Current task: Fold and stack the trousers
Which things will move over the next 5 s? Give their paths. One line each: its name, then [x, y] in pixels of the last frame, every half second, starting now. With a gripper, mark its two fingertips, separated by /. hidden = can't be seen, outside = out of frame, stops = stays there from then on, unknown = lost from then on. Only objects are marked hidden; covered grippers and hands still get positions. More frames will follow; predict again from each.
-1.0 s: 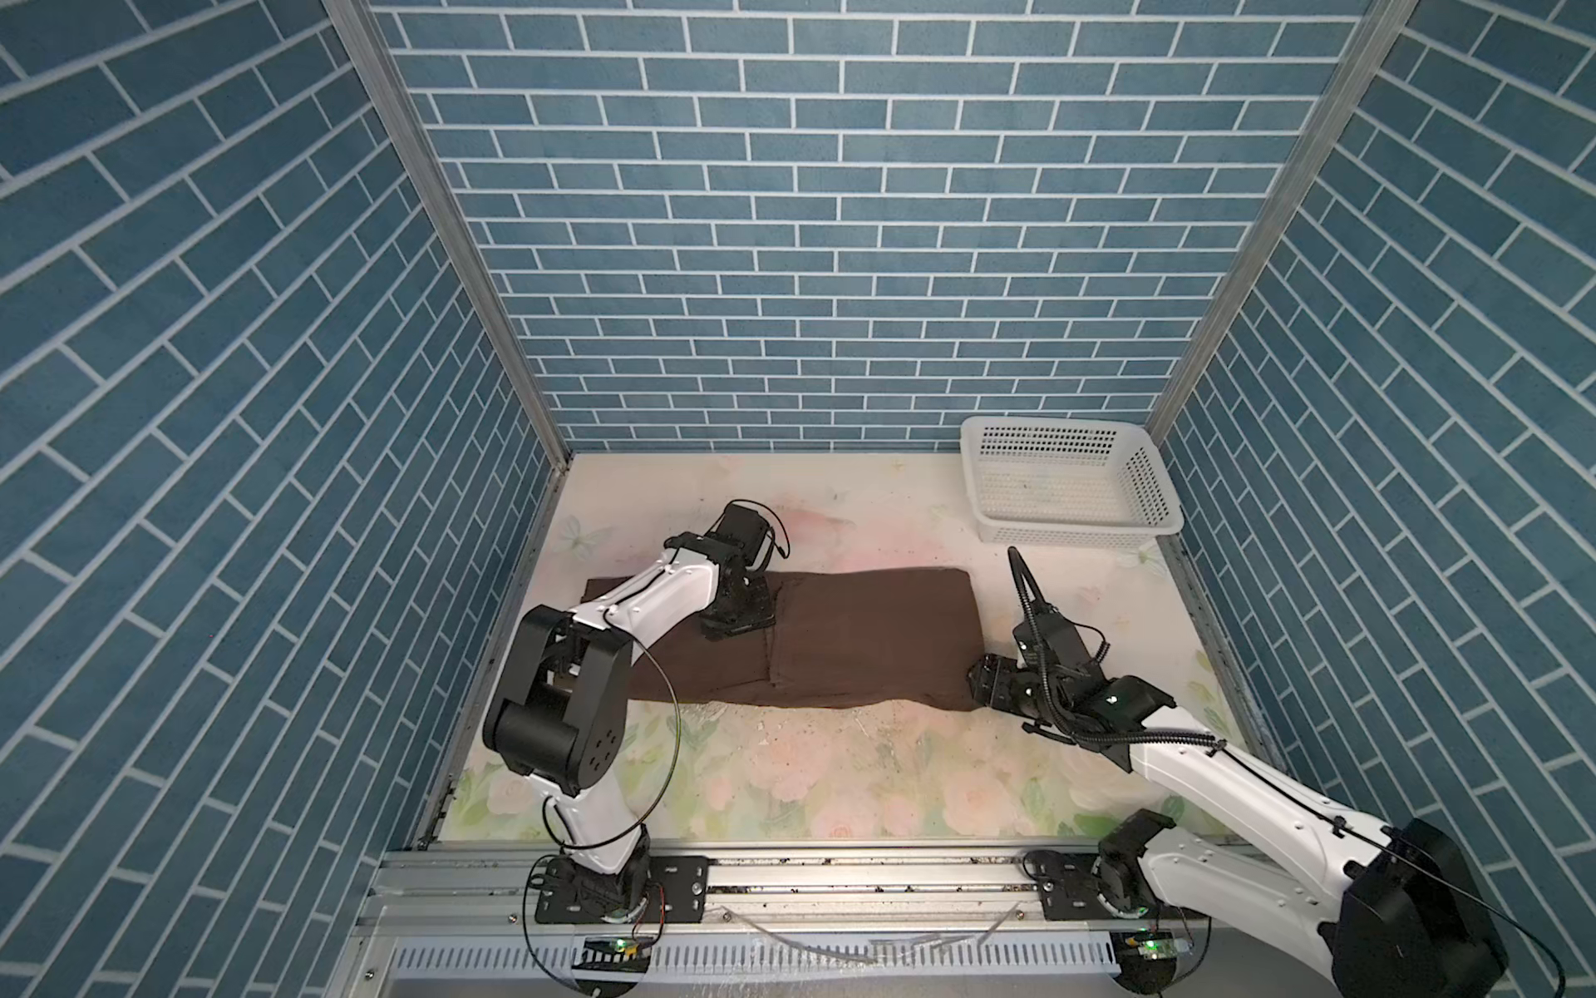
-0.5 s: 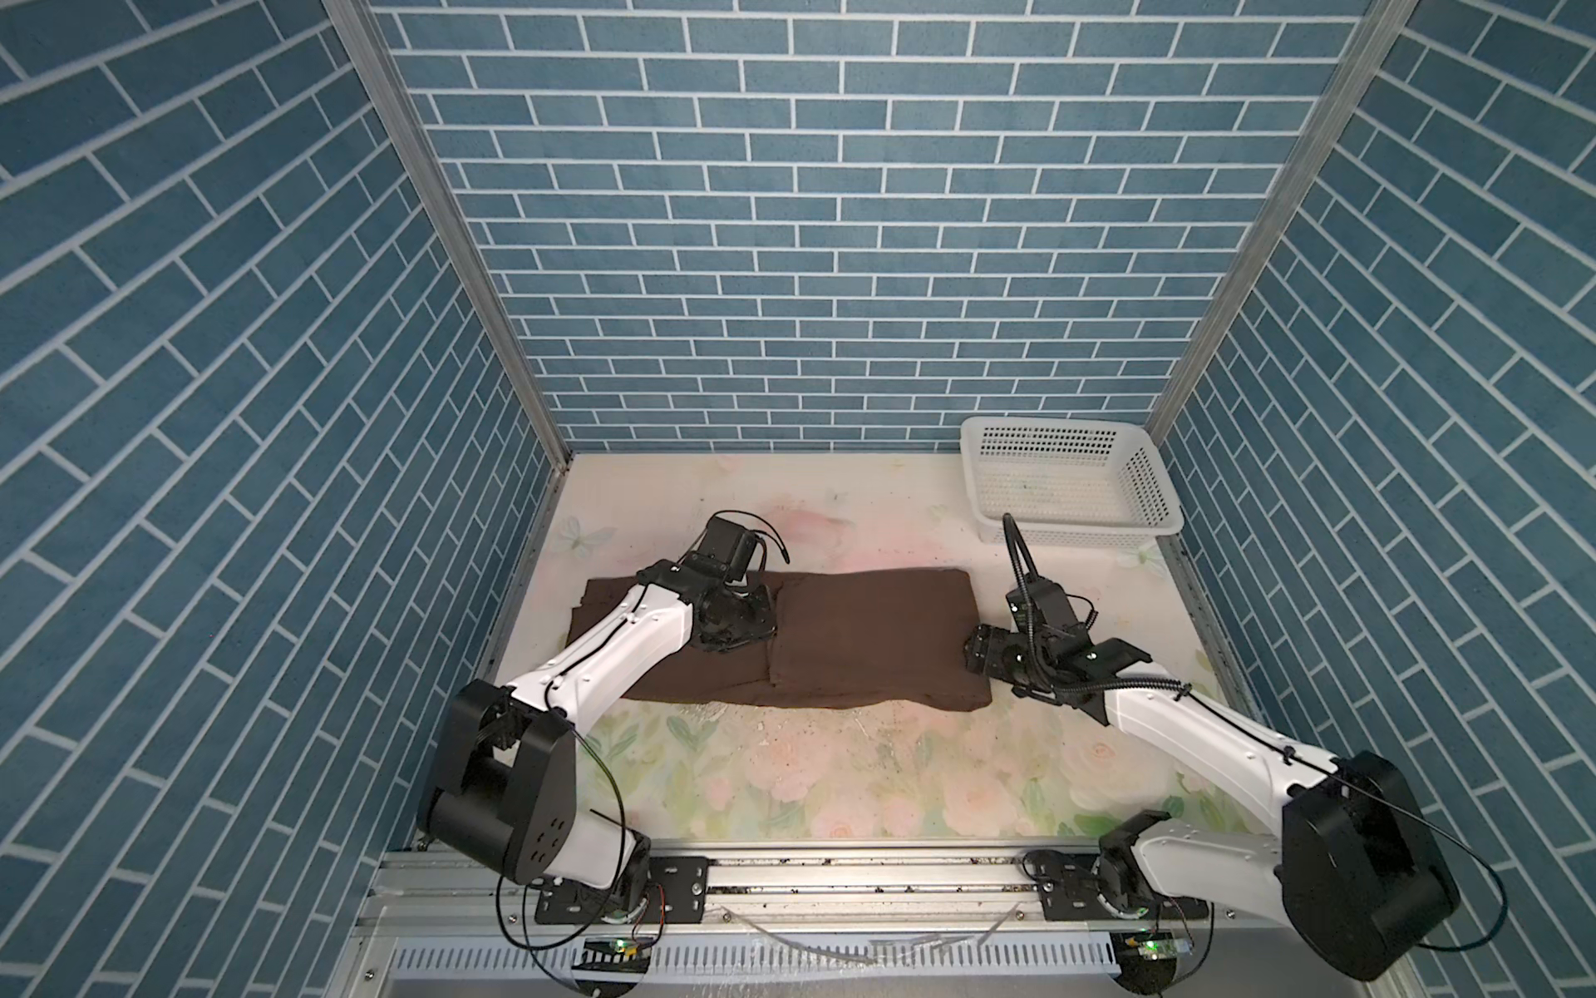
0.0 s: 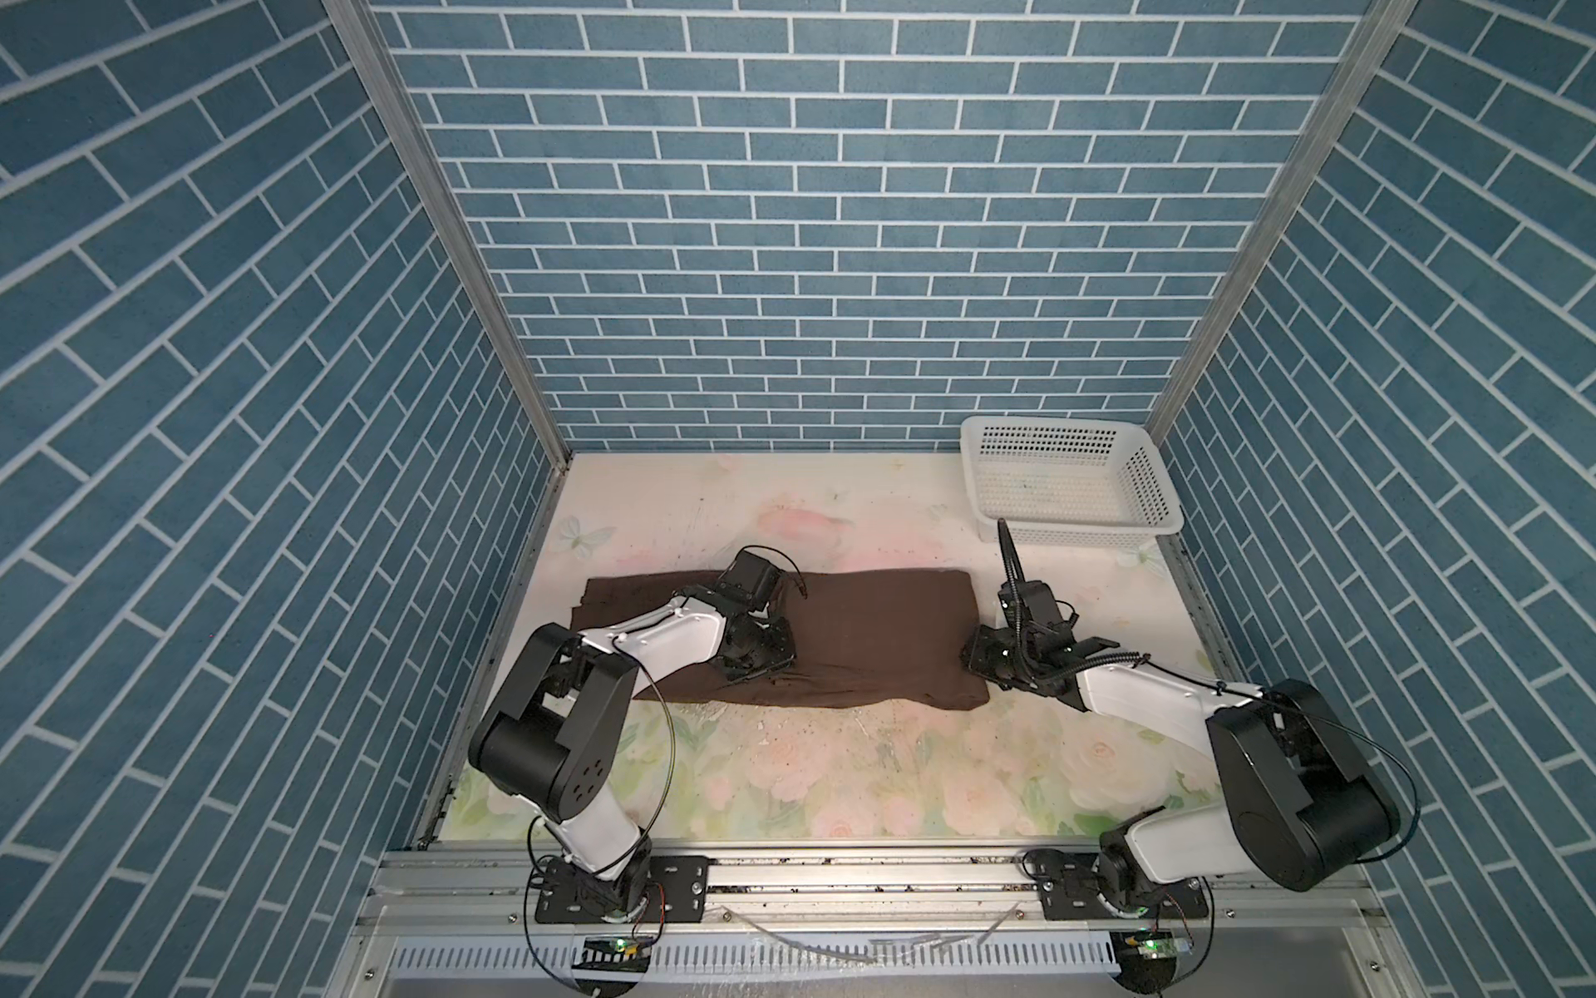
brown trousers: [788, 639] [875, 639] [918, 629] [871, 641] [847, 642] [843, 637] [843, 636] [845, 636] [836, 632] [780, 610] [723, 588]
robot's left gripper: [780, 671]/[795, 665] [770, 603]/[798, 593] [702, 663]/[711, 656] [714, 657]/[728, 647] [730, 656]/[743, 646] [729, 655]/[740, 648] [751, 607]/[759, 603] [777, 660]/[780, 659] [696, 613]/[700, 609] [677, 608]/[688, 599] [662, 614]/[678, 602]
robot's right gripper: [963, 653]/[966, 654] [1050, 615]/[1051, 615] [1033, 557]/[1034, 557] [868, 581]/[870, 581] [785, 614]/[786, 614] [738, 623]/[767, 616] [891, 629]/[891, 629] [916, 688]/[916, 688] [928, 643]/[965, 648] [902, 661]/[929, 664] [761, 577]/[788, 578]

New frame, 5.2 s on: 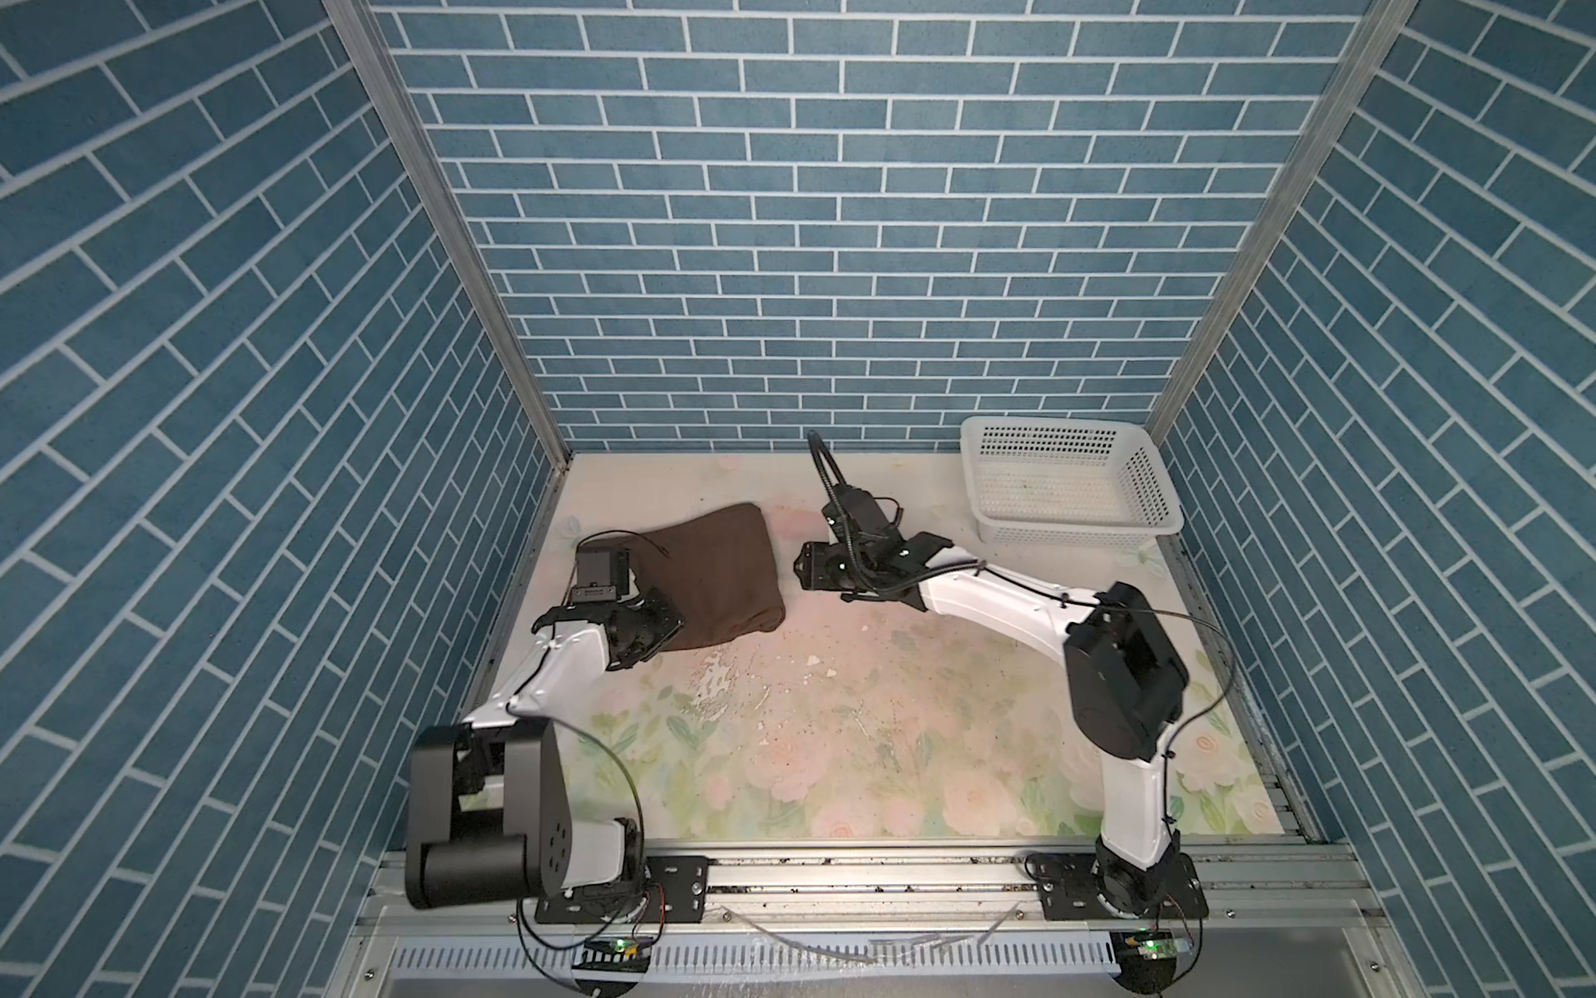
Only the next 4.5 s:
brown trousers: [701, 579] [688, 534] [679, 512] stops
robot's left gripper: [671, 631]/[684, 619] [681, 594]/[692, 582] [666, 553]/[677, 541] [599, 515]/[622, 496] [553, 564]/[609, 522] [576, 591]/[631, 556] [578, 602]/[642, 577] [591, 624]/[653, 609] [617, 596]/[677, 592] [623, 590]/[682, 589]
robot's right gripper: [795, 564]/[823, 566] [887, 574]/[917, 578] [926, 600]/[957, 604] [980, 578]/[1015, 584] [1056, 590]/[1101, 600] [1068, 611]/[1145, 623] [1047, 628]/[1119, 628] [1080, 615]/[1144, 627] [1074, 585]/[1133, 598] [1061, 590]/[1118, 599]

